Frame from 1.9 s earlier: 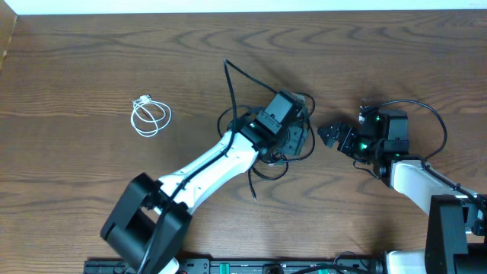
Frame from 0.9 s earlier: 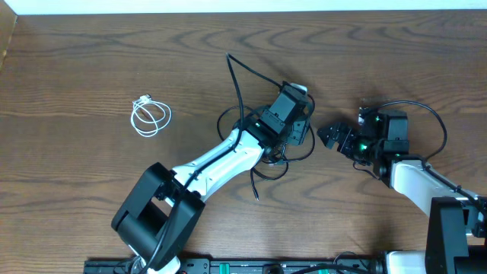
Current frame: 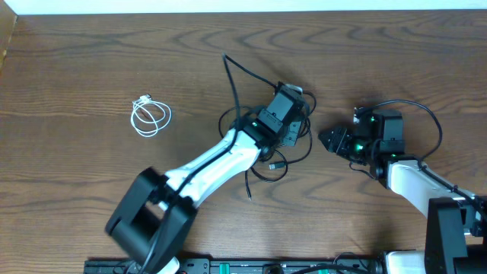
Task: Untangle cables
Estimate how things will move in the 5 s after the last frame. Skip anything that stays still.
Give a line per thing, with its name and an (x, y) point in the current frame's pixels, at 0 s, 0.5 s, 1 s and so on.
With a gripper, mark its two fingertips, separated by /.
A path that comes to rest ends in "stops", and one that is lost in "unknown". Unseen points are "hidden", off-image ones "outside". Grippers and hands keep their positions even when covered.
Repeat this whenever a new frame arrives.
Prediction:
tangled black cables: (270, 138) (266, 142) (259, 150) (259, 150) (259, 150) (272, 151) (279, 149) (285, 122) (298, 129) (301, 132) (300, 133)
robot's left gripper: (287, 119)/(288, 120) (277, 134)/(278, 135) (268, 137)/(269, 138) (267, 137)/(268, 137) (272, 142)/(273, 142) (293, 143)/(295, 143) (273, 110)/(275, 110) (196, 94)/(198, 94) (190, 103)/(192, 103) (218, 125)/(220, 125) (226, 145)/(243, 151)
robot's right gripper: (320, 135)/(331, 141) (288, 136)/(311, 141) (278, 138)/(298, 141) (275, 141)/(293, 142) (280, 141)/(294, 141) (303, 143)/(304, 143) (316, 141)/(316, 141) (320, 145)/(320, 145) (342, 148)/(342, 148) (343, 148)/(343, 148) (330, 142)/(331, 142)

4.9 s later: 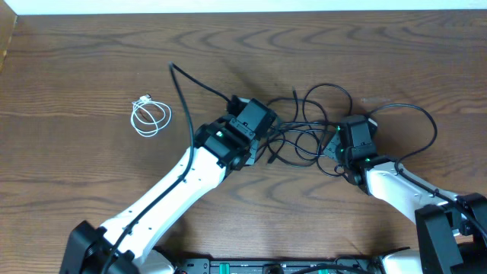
tangled black cables: (301, 132) (300, 133) (300, 133) (299, 134) (299, 136) (298, 137) (298, 137) (298, 136) (298, 135) (297, 138) (285, 156)
robot's left gripper: (228, 140)/(239, 143) (236, 132)/(257, 139) (245, 131)/(265, 138) (259, 148)/(273, 153) (273, 146)/(291, 155) (278, 120)/(297, 128) (281, 108)/(301, 116) (299, 116)/(319, 121) (304, 118)/(324, 124) (308, 123)/(310, 123) (310, 100)/(311, 101)
robot's right gripper: (334, 142)/(335, 142) (327, 142)/(329, 143) (323, 140)/(327, 142) (318, 140)/(323, 142) (315, 137)/(321, 140) (313, 137)/(325, 141) (347, 143)/(373, 166) (353, 141)/(378, 166) (349, 137)/(374, 160) (340, 132)/(366, 153) (312, 129)/(338, 138)

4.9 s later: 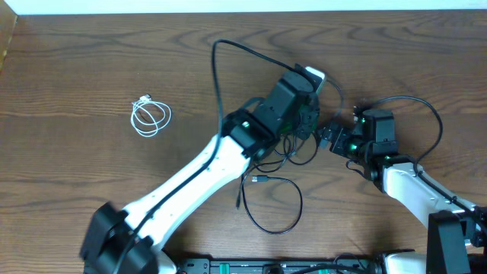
tangled black cables: (285, 156) (282, 159) (282, 159) (282, 158) (281, 156) (297, 156) (299, 153) (301, 151) stops
robot's left gripper: (310, 103)/(311, 103) (310, 99)/(312, 100) (312, 95)/(314, 96) (290, 92)/(292, 93) (240, 83)/(242, 84) (166, 77)/(168, 77) (223, 97)/(240, 104) (258, 124)/(287, 143) (260, 129)/(294, 153) (266, 122)/(301, 145) (278, 123)/(308, 144)
robot's right gripper: (316, 129)/(342, 140) (294, 135)/(314, 130) (280, 141)/(302, 134) (292, 136)/(321, 140) (308, 134)/(338, 144) (345, 131)/(373, 150) (309, 130)/(335, 140) (300, 144)/(325, 153) (301, 143)/(325, 153) (302, 154)/(319, 162) (317, 154)/(343, 170)

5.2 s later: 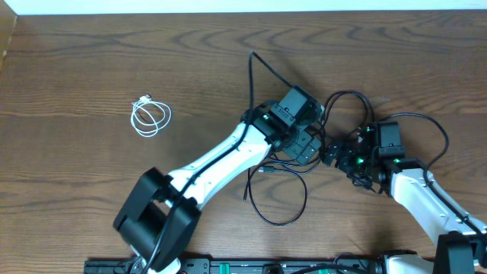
tangled black cables: (303, 150) (304, 148) (304, 148) (299, 145) (291, 141) (283, 137) (283, 138) (284, 141) stops
robot's left gripper: (285, 125)/(313, 149) (291, 123)/(309, 145) (282, 127)/(294, 154) (293, 137)/(293, 139) (277, 115)/(278, 116) (238, 96)/(239, 97) (263, 117)/(264, 118) (274, 126)/(274, 127) (283, 133)/(283, 134) (284, 130)/(286, 144) (282, 138)/(288, 159)
robot's right gripper: (322, 153)/(348, 171) (335, 150)/(360, 172) (336, 150)/(362, 171) (338, 150)/(364, 171) (322, 144)/(349, 156) (321, 141)/(351, 153) (336, 117)/(366, 131) (345, 115)/(378, 127) (332, 121)/(364, 130) (324, 128)/(354, 137) (323, 126)/(353, 135)

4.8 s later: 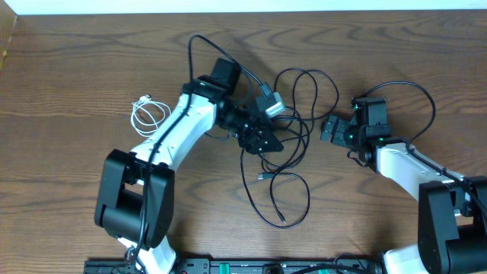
tangled black cables: (286, 142) (286, 142) (286, 142) (286, 142) (286, 142) (284, 147) (275, 171) (257, 182) (240, 176) (247, 170) (264, 155)
robot's left gripper: (277, 131)/(283, 149) (289, 142)/(294, 168) (287, 149)/(288, 156) (288, 142)/(290, 153) (288, 149)/(288, 150) (291, 146)/(291, 148) (286, 112)/(288, 114) (226, 68)/(228, 69) (214, 44)/(216, 44) (258, 51)/(259, 52) (250, 48)/(252, 49)
robot's right gripper: (323, 126)/(353, 135) (323, 126)/(353, 135) (323, 126)/(353, 135) (323, 126)/(353, 135) (323, 126)/(353, 135) (324, 126)/(353, 135) (314, 122)/(341, 130) (289, 136)/(306, 136) (275, 145)/(286, 138) (257, 150)/(274, 141) (280, 146)/(280, 146)

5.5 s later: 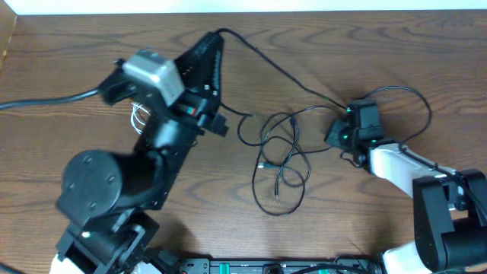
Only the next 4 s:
tangled black cables: (282, 140) (276, 142) (265, 145) (260, 155) (252, 156) (250, 151) stops
robot's left gripper: (216, 33)/(218, 34) (180, 28)/(183, 28) (135, 29)/(138, 28) (158, 21)/(160, 20) (173, 5)/(176, 5) outside outside outside outside
robot's right gripper: (334, 132)/(334, 132) (356, 135)/(356, 135) (358, 126)/(381, 144) (313, 122)/(339, 126) (279, 143)/(298, 136) (314, 134)/(320, 135) (314, 135)/(327, 138) (282, 146)/(292, 156) (276, 153)/(281, 166)

